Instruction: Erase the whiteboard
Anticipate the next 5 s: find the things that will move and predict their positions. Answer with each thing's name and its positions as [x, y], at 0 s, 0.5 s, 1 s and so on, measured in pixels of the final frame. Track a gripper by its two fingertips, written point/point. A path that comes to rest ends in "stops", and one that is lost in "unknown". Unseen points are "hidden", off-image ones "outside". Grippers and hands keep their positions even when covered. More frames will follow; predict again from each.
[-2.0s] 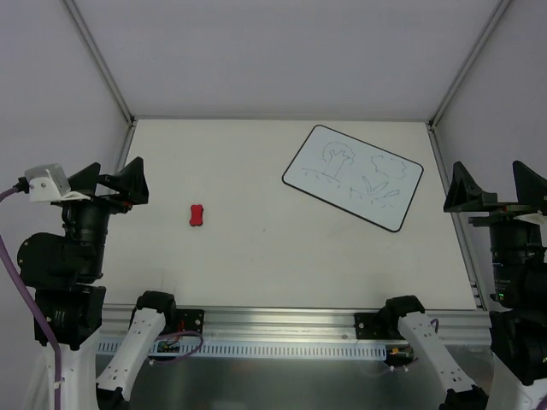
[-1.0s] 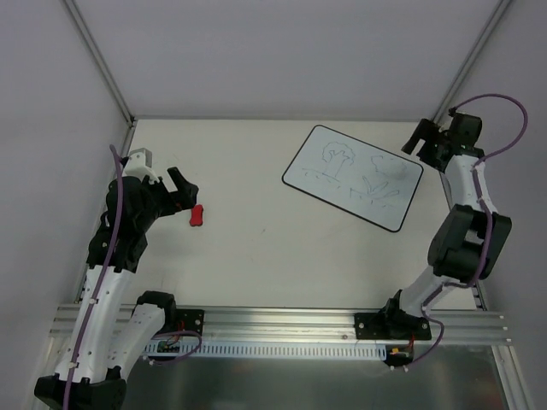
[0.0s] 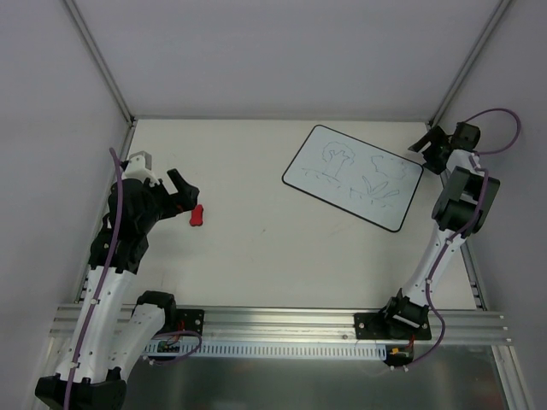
black-framed whiteboard: [355, 176] [355, 176] [342, 188] [332, 194] [322, 198] [291, 209] [272, 216] stops
robot's left gripper: [167, 196]/[196, 188] [166, 197]/[195, 190] [164, 199]/[193, 193] [168, 200]/[197, 194] [179, 210]/[206, 202] [180, 219]/[208, 211] [174, 219]/[203, 212] [176, 215]/[204, 208] [182, 219]/[206, 214] [185, 217]/[207, 212] [190, 214]/[202, 212]
robot's right gripper: [411, 148]/[424, 163] [409, 147]/[421, 163] [387, 164]/[401, 179] [369, 168]/[386, 179] [340, 170]/[358, 173] [311, 194]/[326, 187] [311, 208]/[321, 205] [315, 205]/[322, 204] [313, 205]/[318, 205] stops

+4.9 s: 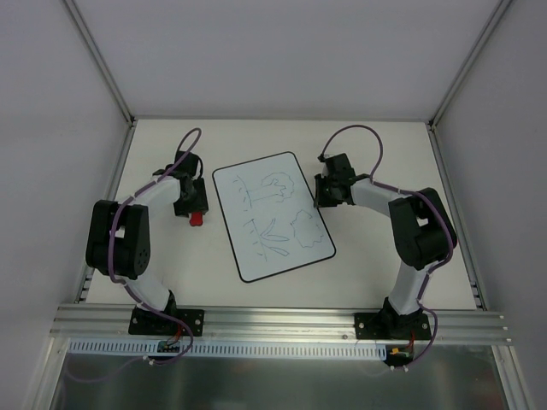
red bone-shaped eraser: [197, 215] [197, 212] [221, 187] [229, 175] [238, 174] [258, 196] [240, 193] [230, 183] [241, 187] [232, 192] [246, 210]
robot's left gripper: [189, 214]/[203, 212] [194, 211]/[200, 211] [219, 186]/[225, 186] [227, 174]/[232, 175] [234, 171]/[239, 173] [253, 194]/[258, 196] [246, 197]/[252, 198] [225, 181]/[231, 181] [255, 196]/[261, 198] [230, 195]/[235, 195] [243, 209]/[248, 210]

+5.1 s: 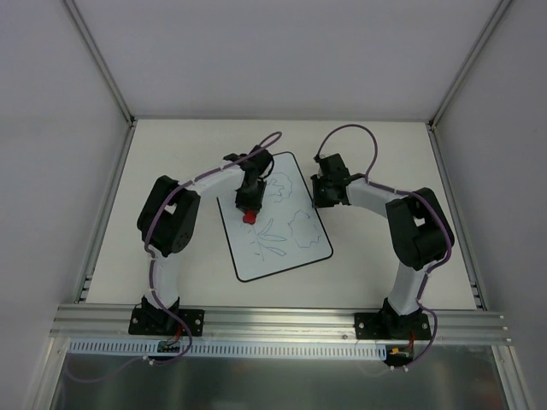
red bone-shaped eraser: [250, 214] [252, 201] [249, 185] [266, 187] [276, 193] [246, 180] [285, 203] [270, 191] [247, 172] [284, 189] [251, 208]
robot's left gripper: [249, 214]/[255, 215] [260, 213]/[265, 214] [243, 183]/[248, 184] [266, 186]/[272, 188] [273, 193]/[278, 194] [244, 184]/[250, 184] [286, 206]/[291, 208] [266, 190]/[271, 191] [243, 172]/[248, 173] [284, 190]/[289, 192] [239, 200]/[244, 201]

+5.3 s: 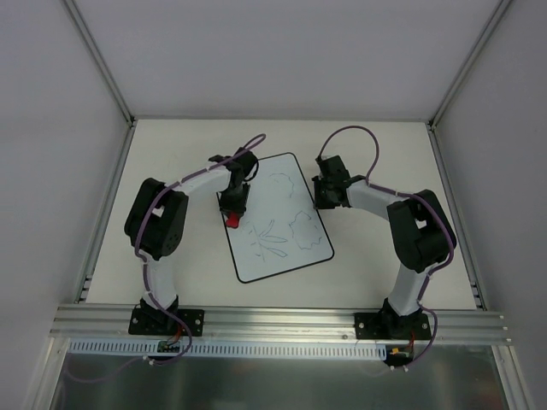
red bone-shaped eraser: [234, 218] [265, 237] [264, 230] [256, 222] [264, 229] [265, 247] [275, 260] [252, 250] [274, 252] [279, 243] [282, 239]
robot's left gripper: [233, 218]/[239, 220] [273, 241]/[279, 243] [254, 224]/[260, 224] [263, 220]/[269, 222] [264, 230]/[270, 231] [251, 243]/[257, 245] [276, 260]/[282, 263] [243, 247]/[249, 248] [278, 252]/[284, 254] [280, 244]/[286, 246] [266, 230]/[272, 232]

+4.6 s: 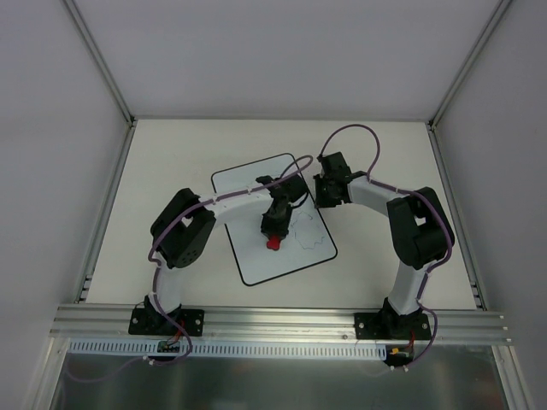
red bone-shaped eraser: [275, 239] [284, 239] [278, 254] [253, 254] [261, 240] [273, 229] [273, 229] [273, 229] [273, 229] [274, 228] [285, 216]
robot's left gripper: [272, 238]/[278, 239] [275, 232]/[281, 234] [276, 253]/[282, 256] [247, 254]/[253, 255] [268, 231]/[274, 232] [261, 223]/[284, 230] [212, 193]/[243, 191] [182, 238]/[213, 232] [181, 239]/[212, 232] [184, 238]/[215, 231] [203, 228]/[223, 225]
robot's right gripper: [316, 206]/[318, 206] [316, 205]/[318, 205] [317, 205]/[318, 205] [317, 205]/[318, 205] [318, 205]/[323, 205] [325, 207]/[340, 206] [304, 206]/[320, 203] [270, 219]/[284, 217] [266, 224]/[281, 224] [270, 226]/[280, 227] [282, 215]/[290, 215]

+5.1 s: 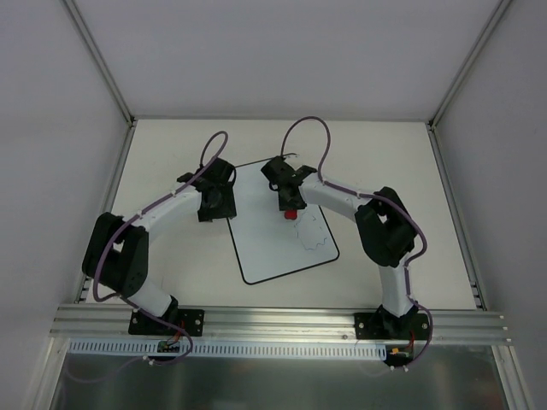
red bone-shaped eraser: [291, 209] [304, 202] [295, 194] [286, 190] [284, 185] [279, 181] [275, 176] [301, 183] [284, 182] [294, 185] [292, 214]
robot's left gripper: [212, 219]/[230, 216] [229, 216]/[243, 215] [233, 216]/[243, 215] [235, 217]/[245, 216] [238, 217]/[246, 216] stops
robot's right gripper: [289, 207]/[296, 206] [302, 200]/[309, 199] [292, 193]/[298, 193] [284, 189]/[290, 188] [307, 181]/[314, 181] [275, 175]/[281, 174] [273, 176]/[279, 176] [312, 186]/[318, 187] [280, 180]/[286, 179] [284, 183]/[290, 183] [298, 213]/[304, 212]

